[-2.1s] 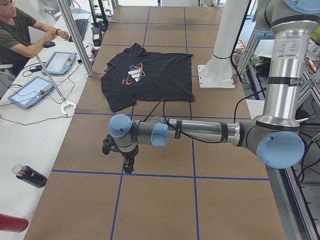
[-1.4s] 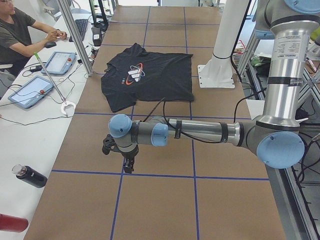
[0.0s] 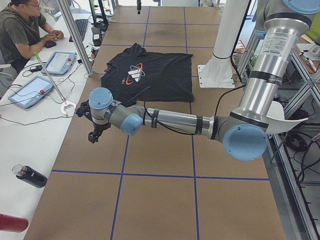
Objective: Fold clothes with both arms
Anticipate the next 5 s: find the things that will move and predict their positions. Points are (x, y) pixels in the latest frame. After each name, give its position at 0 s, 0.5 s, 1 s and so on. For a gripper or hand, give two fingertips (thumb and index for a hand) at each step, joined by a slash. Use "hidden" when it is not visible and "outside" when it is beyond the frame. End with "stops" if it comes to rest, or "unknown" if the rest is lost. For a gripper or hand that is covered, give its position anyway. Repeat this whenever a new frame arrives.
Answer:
human hand on the left: (54, 34)/(56, 37) (58, 34)/(61, 36) stops
robot's left gripper: (97, 140)/(109, 127) (96, 138)/(105, 124) (102, 130)/(108, 117) (103, 125)/(108, 112) stops
robot's right gripper: (140, 14)/(139, 10) (135, 28)/(133, 24) (134, 35)/(133, 31) (135, 42)/(134, 39) (135, 46)/(134, 42) stops

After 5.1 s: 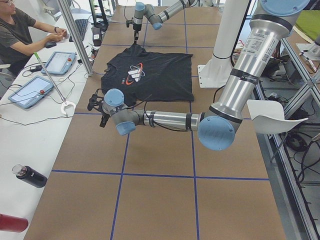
robot's left gripper: (103, 123)/(108, 110) (103, 123)/(109, 110) (103, 123)/(109, 110) (103, 123)/(108, 110) (103, 123)/(108, 110) (104, 113)/(108, 101) (110, 108)/(113, 97) (113, 110)/(116, 101) (114, 112)/(116, 104) stops
robot's right gripper: (136, 43)/(136, 43) (133, 40)/(133, 40) (130, 50)/(130, 50) (126, 60)/(126, 60) (124, 61)/(124, 61) (124, 59)/(126, 56) (126, 57)/(128, 54) stops

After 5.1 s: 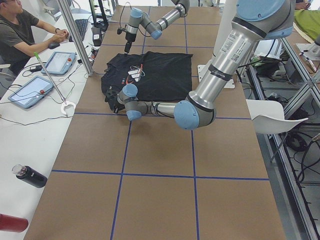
robot's left gripper: (114, 110)/(115, 106) (114, 108)/(114, 108) (113, 100)/(113, 100) (119, 86)/(119, 86) (117, 75)/(117, 75) (118, 72)/(118, 72) (118, 73)/(118, 69) (126, 76)/(126, 64) (140, 80)/(140, 68) (148, 84)/(148, 72) (151, 84)/(151, 71)
robot's right gripper: (126, 56)/(128, 53) (126, 56)/(128, 52) (126, 55)/(128, 52) (127, 55)/(129, 51) (128, 53)/(130, 50) (129, 52)/(131, 49) (129, 52)/(131, 49) (135, 50)/(137, 48) (149, 43)/(151, 42) (166, 47)/(168, 45) (182, 55)/(183, 51)

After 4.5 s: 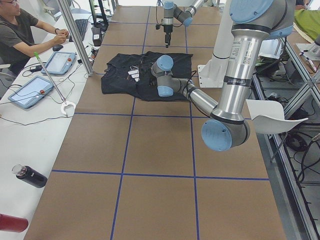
robot's left gripper: (148, 84)/(148, 72) (151, 84)/(151, 71) (151, 83)/(151, 70) (151, 83)/(151, 70) (151, 83)/(151, 69) (151, 83)/(151, 69) (151, 83)/(151, 69) (151, 82)/(151, 69) (151, 83)/(151, 70) (161, 85)/(159, 73) (180, 94)/(178, 82)
robot's right gripper: (166, 47)/(168, 45) (182, 55)/(183, 52) (187, 56)/(187, 52) (188, 56)/(188, 53) (189, 57)/(189, 53) (189, 57)/(190, 54) (189, 57)/(190, 54) (191, 56)/(191, 56) (190, 55)/(190, 54) (190, 52)/(190, 51) (190, 51)/(190, 51)

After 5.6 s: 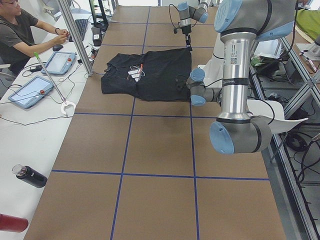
robot's left gripper: (188, 99)/(185, 88) (190, 101)/(188, 90) (191, 100)/(189, 90) (191, 99)/(189, 91) (191, 99)/(189, 93) (190, 100)/(189, 93) (190, 100)/(189, 94) (190, 99)/(189, 95) stops

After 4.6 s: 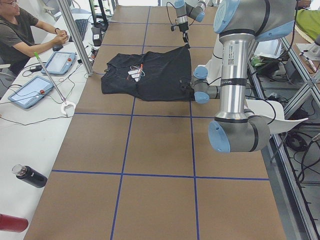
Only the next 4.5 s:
black printed T-shirt: (149, 75) (149, 75) (149, 75) (149, 75) (151, 75) (156, 74) (161, 74) (162, 74) (158, 75) (152, 76)
robot's left gripper: (191, 99)/(190, 96) (192, 100)/(191, 96) (193, 101)/(192, 97) (193, 100)/(192, 98) (192, 96)/(192, 96) (196, 87)/(196, 87) (209, 80)/(209, 80) (212, 78)/(212, 78) (190, 70)/(190, 70) (167, 72)/(167, 72)
robot's right gripper: (188, 47)/(188, 47) (188, 47)/(188, 47) (188, 47)/(188, 47) (187, 46)/(187, 46) (187, 46)/(187, 46) (189, 44)/(189, 44) (196, 39)/(196, 39) (196, 37)/(196, 37) (180, 36)/(180, 36) (165, 38)/(165, 38)

